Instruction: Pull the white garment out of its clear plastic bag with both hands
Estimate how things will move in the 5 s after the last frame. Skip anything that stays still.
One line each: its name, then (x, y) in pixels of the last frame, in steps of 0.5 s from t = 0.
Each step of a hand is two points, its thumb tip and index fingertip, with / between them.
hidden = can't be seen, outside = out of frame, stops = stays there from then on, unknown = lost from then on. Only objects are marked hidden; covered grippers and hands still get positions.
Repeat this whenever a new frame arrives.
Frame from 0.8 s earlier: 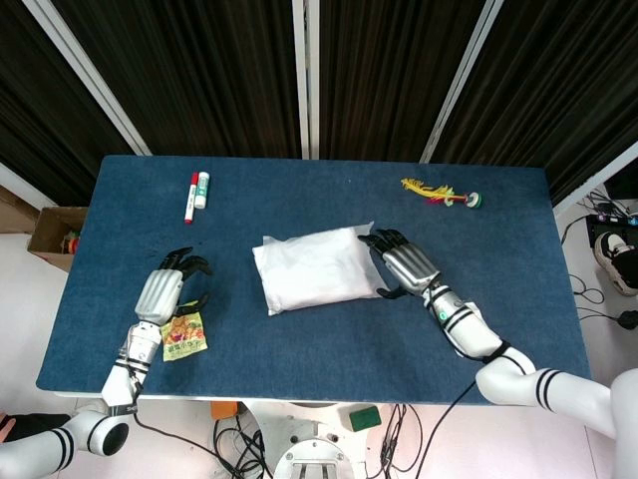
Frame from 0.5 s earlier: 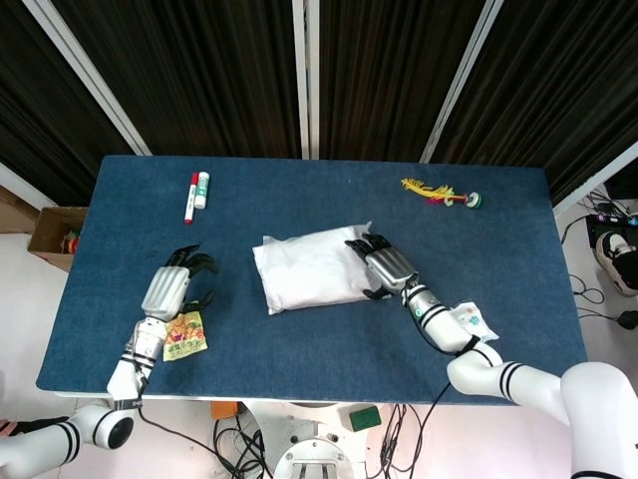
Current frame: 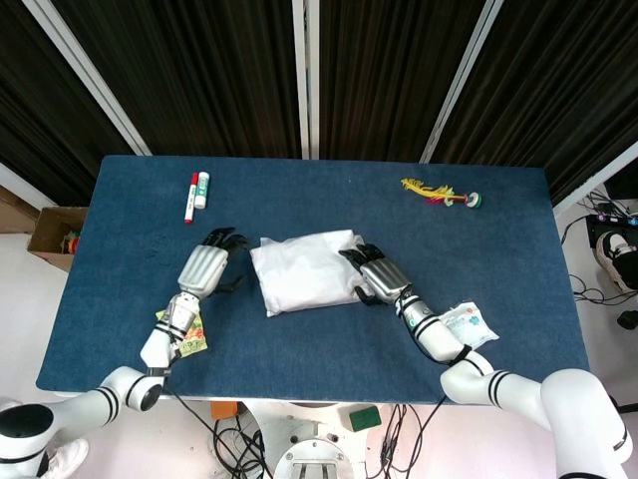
white garment: (309, 271) (306, 272) (304, 273) (303, 273) (307, 272) (310, 271) (310, 270) (308, 272) (297, 261) (285, 253) (271, 254)
clear plastic bag: (311, 271) (309, 272) (307, 273) (306, 273) (311, 271) (315, 270) (315, 270) (315, 272) (352, 260) (402, 254) (417, 261)
left robot hand: (243, 278)/(247, 246) (247, 276)/(254, 249) (250, 271)/(256, 252) (251, 266)/(255, 254) (252, 270)/(254, 256) (252, 271)/(255, 257) (252, 271)/(255, 258) (247, 267)/(250, 259) (234, 266)/(237, 259) (218, 265)/(220, 258) (198, 265)/(201, 258)
right robot hand: (356, 288)/(339, 251) (353, 288)/(336, 252) (351, 289)/(333, 253) (348, 288)/(331, 253) (353, 285)/(340, 255) (373, 267)/(360, 235) (375, 242)/(360, 217) (358, 236)/(349, 220) (406, 232)/(399, 216) (462, 230)/(458, 217) (478, 244)/(472, 229)

